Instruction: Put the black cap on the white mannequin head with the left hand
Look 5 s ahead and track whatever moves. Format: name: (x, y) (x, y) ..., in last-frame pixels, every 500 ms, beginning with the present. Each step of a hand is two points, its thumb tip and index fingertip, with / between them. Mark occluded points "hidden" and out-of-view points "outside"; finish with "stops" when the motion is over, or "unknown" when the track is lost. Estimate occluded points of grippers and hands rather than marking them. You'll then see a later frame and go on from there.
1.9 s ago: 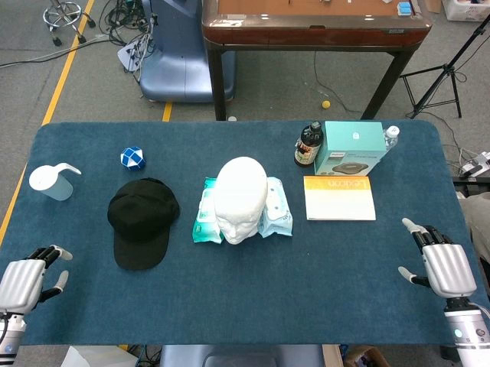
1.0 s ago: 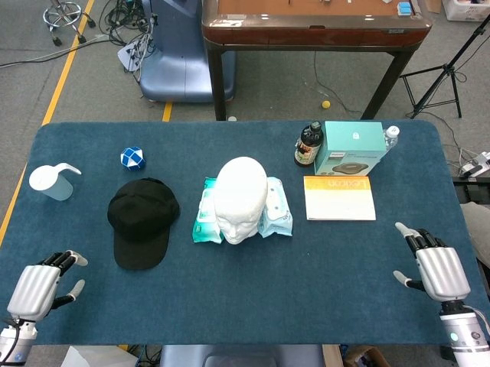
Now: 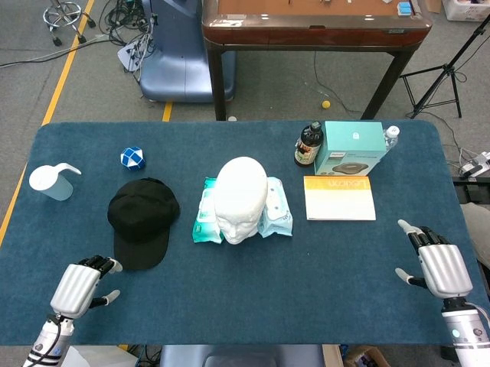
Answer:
black baseball cap: (142, 222) (142, 222) (142, 222) (142, 222) (142, 222) (143, 222) (144, 220) (146, 214) (147, 209) (147, 204) (142, 199)
left robot hand: (118, 292)/(120, 269) (122, 284)/(123, 266) (126, 280)/(126, 263) (129, 277)/(128, 261) (131, 275)/(130, 259) (130, 271)/(128, 256) (132, 266)/(128, 251) (135, 258)/(129, 238) (134, 252)/(130, 239) (130, 245)/(128, 237) (124, 234)/(122, 228)

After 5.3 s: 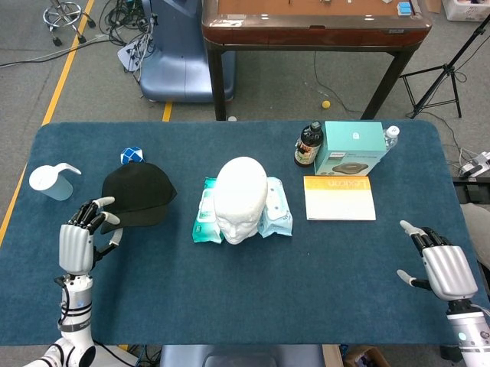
black baseball cap: (138, 196) (135, 186) (149, 162) (177, 145) (204, 156) (221, 177) (232, 188) (242, 203) stops
left robot hand: (120, 228)/(118, 222) (114, 213)/(112, 207) (129, 193)/(126, 187) (160, 178)/(158, 171) (198, 192)/(197, 184) (228, 220)/(229, 211) (241, 234)/(243, 224) (243, 248)/(245, 240) (237, 255)/(238, 247) (227, 253)/(236, 225) (188, 250)/(194, 212)
right robot hand: (398, 271)/(401, 222) (399, 271)/(403, 222) (401, 271)/(406, 221) (404, 271)/(409, 221) (406, 270)/(412, 220) stops

